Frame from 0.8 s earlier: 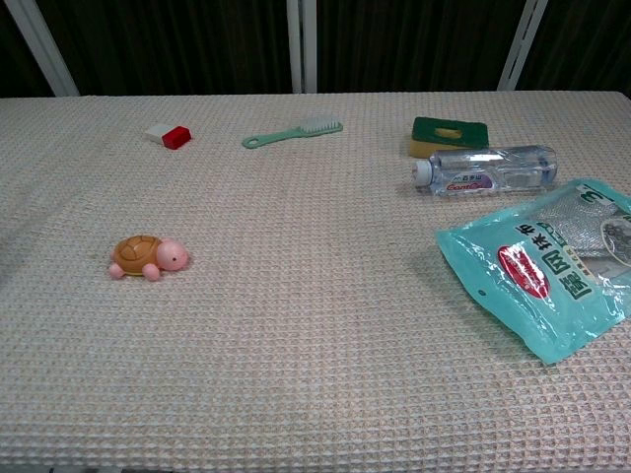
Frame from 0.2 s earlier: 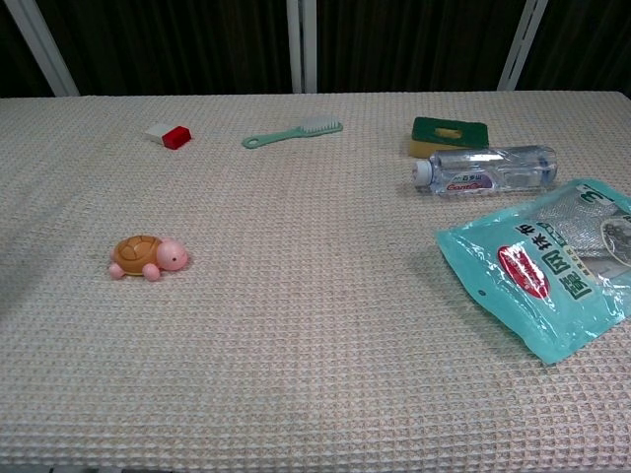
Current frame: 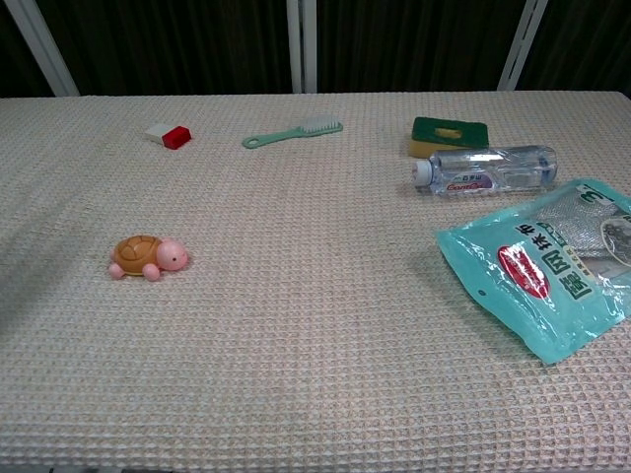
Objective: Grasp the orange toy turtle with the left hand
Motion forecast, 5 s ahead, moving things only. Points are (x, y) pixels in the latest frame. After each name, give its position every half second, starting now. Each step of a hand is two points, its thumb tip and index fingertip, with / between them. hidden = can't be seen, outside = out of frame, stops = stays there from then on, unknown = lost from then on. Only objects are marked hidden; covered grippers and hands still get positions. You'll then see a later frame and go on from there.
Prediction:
orange toy turtle: (147, 257) (147, 257) (147, 257) (147, 258) (151, 260) (147, 259) (141, 258) (134, 254) (137, 253) (132, 251) (131, 246)
left robot hand: outside outside (106, 256)/(139, 209) (126, 262)/(151, 229) (144, 265)/(150, 242) (134, 271)/(155, 233) (130, 273)/(151, 234) (133, 267)/(136, 240) (130, 266)/(140, 233) (130, 264)/(130, 234) (130, 258)/(114, 238)

